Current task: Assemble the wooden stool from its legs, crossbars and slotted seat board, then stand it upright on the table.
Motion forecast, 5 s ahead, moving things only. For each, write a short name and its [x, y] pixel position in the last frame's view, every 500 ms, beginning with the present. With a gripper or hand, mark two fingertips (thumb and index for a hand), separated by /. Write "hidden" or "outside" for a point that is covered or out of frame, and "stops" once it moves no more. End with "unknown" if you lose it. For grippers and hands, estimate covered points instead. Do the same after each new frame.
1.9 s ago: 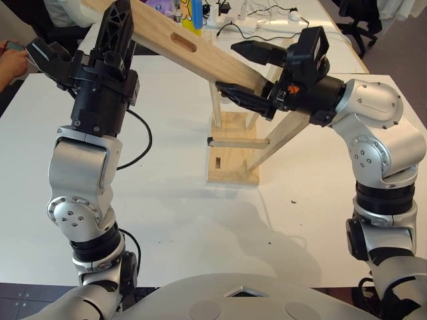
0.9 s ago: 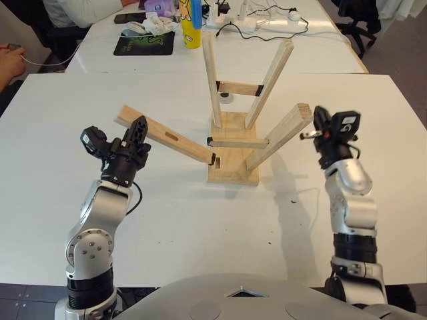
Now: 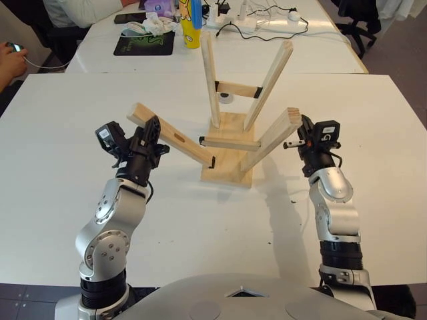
slotted wooden leg: [171, 135] [180, 130] [188, 124] [200, 121] [203, 120] [202, 122] [202, 122] [203, 122] [206, 119] stops
wooden stool frame: [240, 125] [242, 126] [246, 127] [256, 128] [260, 128] [257, 128] [255, 126] [254, 125] [257, 124] stops
left gripper: [157, 116]/[146, 123] [174, 110]/[160, 114] [185, 105]/[171, 109] [202, 103]/[186, 104] [205, 103]/[189, 102] [203, 104]/[187, 104] [203, 104]/[187, 105] [204, 104]/[187, 105] [208, 101]/[192, 102] stops
right gripper: [301, 115]/[304, 115] [298, 110]/[302, 109] [297, 105]/[301, 104] [305, 63]/[309, 62] [276, 10]/[277, 8] [234, 109]/[238, 93] [226, 135]/[231, 119] [229, 137]/[233, 123] [234, 137]/[237, 125] stops

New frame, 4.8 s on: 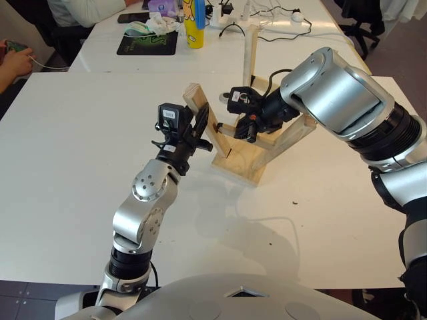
slotted wooden leg: [207, 121] [210, 120] [214, 120] [217, 119] [219, 119] [218, 121] [217, 124] [219, 127] [217, 126] [213, 123] [211, 121]
wooden stool frame: [258, 125] [260, 124] [261, 124] [263, 125] [264, 125] [262, 124] [264, 127] [270, 131] [269, 133] [266, 132] [264, 131]
left gripper: [207, 102]/[191, 103] [211, 102]/[195, 103] [217, 105]/[201, 103] [222, 108]/[206, 103] [226, 110]/[210, 103] [223, 110]/[207, 104] [222, 114]/[205, 108] [224, 117]/[207, 112] [221, 118]/[203, 112] [201, 106]/[182, 99] [184, 112]/[167, 104]
right gripper: [235, 137]/[238, 126] [236, 137]/[240, 126] [233, 139]/[237, 125] [229, 140]/[234, 124] [227, 141]/[232, 123] outside [325, 46]/[336, 40] [339, 51]/[356, 49] [349, 52]/[369, 53] [368, 59]/[387, 61] [358, 102]/[376, 104]

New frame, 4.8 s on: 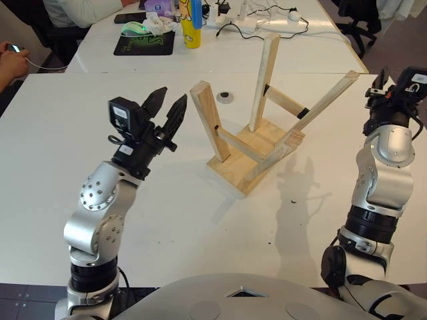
slotted wooden leg: [211, 121] [211, 121] [211, 121] [218, 129] [216, 132] [213, 135] [213, 135] [213, 135] [197, 139] [186, 141] [186, 140]
wooden stool frame: [264, 131] [264, 131] [264, 131] [266, 132] [249, 124] [232, 117] [229, 115] [229, 115] [224, 120] [221, 123] [222, 123]
left gripper: [186, 94]/[166, 87] [181, 140]/[169, 130] [205, 168]/[198, 156] [213, 176]/[208, 161] [210, 170]/[203, 155] [206, 163]/[198, 149] [178, 134]/[162, 130] [171, 128]/[165, 127] [169, 130]/[165, 130] [165, 134]/[161, 133] [160, 140]/[156, 139]
right gripper: [386, 67]/[405, 69] [318, 156]/[333, 156] [291, 152]/[305, 147] [284, 157]/[295, 149] [275, 148]/[286, 139] [267, 139]/[278, 129] [304, 85]/[321, 81] [302, 86]/[309, 84] [287, 106]/[291, 103] [281, 119]/[285, 117] [289, 124]/[293, 122]

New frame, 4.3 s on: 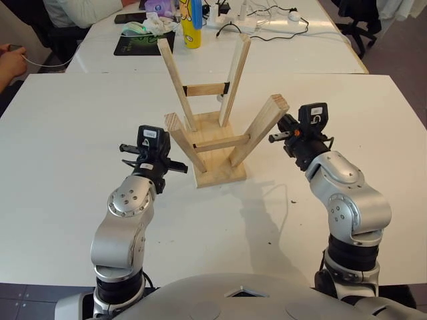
slotted wooden leg: [185, 141] [186, 141] [187, 140] [187, 139] [187, 139] [188, 137] [189, 133] [188, 133] [185, 131] stops
wooden stool frame: [220, 123] [221, 123] [222, 123] [223, 123] [223, 123] [226, 123] [230, 122] [229, 122] [227, 121] stops
left gripper: [167, 131]/[163, 131] [162, 138]/[158, 137] [158, 144]/[154, 143] [147, 131]/[142, 130] [109, 37]/[102, 37] [106, 0]/[98, 0] [137, 5]/[129, 5] [184, 20]/[177, 19] [154, 0]/[147, 0] [122, 0]/[116, 0] [91, 0]/[84, 0]
right gripper: [278, 117]/[282, 115] [286, 122]/[290, 120] [294, 126]/[298, 125] [300, 130]/[304, 129] outside outside [297, 8]/[302, 6] [341, 5]/[346, 4] [333, 18]/[339, 17] [306, 61]/[310, 59] [279, 103]/[282, 100]

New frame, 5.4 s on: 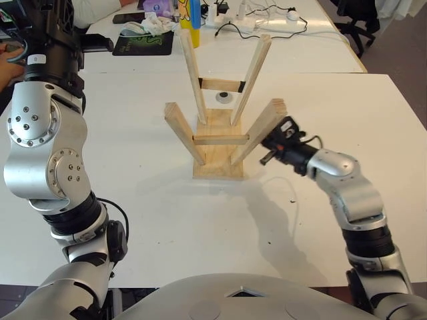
slotted wooden leg: [184, 133] [175, 139] [167, 146] [158, 153] [158, 153] [143, 157] [114, 163] [106, 163] stops
wooden stool frame: [223, 120] [209, 124] [196, 127] [182, 131] [182, 131] [177, 134] [165, 140] [161, 141] [163, 142] stops
right gripper: [257, 137]/[259, 133] [252, 131]/[253, 128] [246, 126]/[247, 123] [241, 120]/[242, 117] [243, 108]/[244, 105] [238, 115]/[239, 112] [232, 146]/[232, 143] [236, 160]/[237, 157] outside [185, 35]/[186, 31] [236, 28]/[238, 25]

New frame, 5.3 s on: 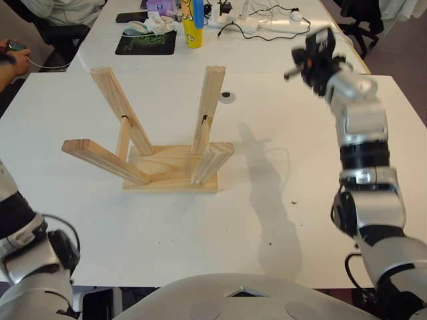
slotted wooden leg: [106, 161] [106, 161] [106, 161] [117, 160] [128, 158] [138, 136] [148, 109] [157, 88] [159, 91] stops
wooden stool frame: [163, 144] [163, 144] [163, 144] [172, 142] [180, 139] [186, 133] [192, 126] [196, 121] [196, 124] stops
left gripper: outside [106, 192]/[103, 190] [123, 186]/[121, 183] [131, 184]/[128, 182] [138, 183]/[135, 180] [139, 169]/[137, 166] [139, 151]/[137, 148] [140, 138]/[137, 134] [140, 143]/[138, 140] [142, 162]/[140, 160] [152, 168]/[149, 166]
right gripper: [292, 53]/[296, 51] [250, 176]/[252, 173] [229, 182]/[231, 179] [231, 180]/[233, 177] [234, 178]/[235, 175] [241, 161]/[243, 158] [250, 140]/[251, 137] [256, 128]/[257, 124] [251, 145]/[253, 142] [248, 160]/[249, 157] [240, 163]/[241, 161]
human hand: [9, 42]/[30, 51] [9, 45]/[22, 49] [9, 45]/[27, 50] [9, 45]/[28, 51] [8, 45]/[30, 52] [8, 44]/[30, 51] [8, 44]/[29, 51] [9, 44]/[27, 49] [10, 45]/[21, 47] [12, 45]/[26, 49] [11, 45]/[25, 49]

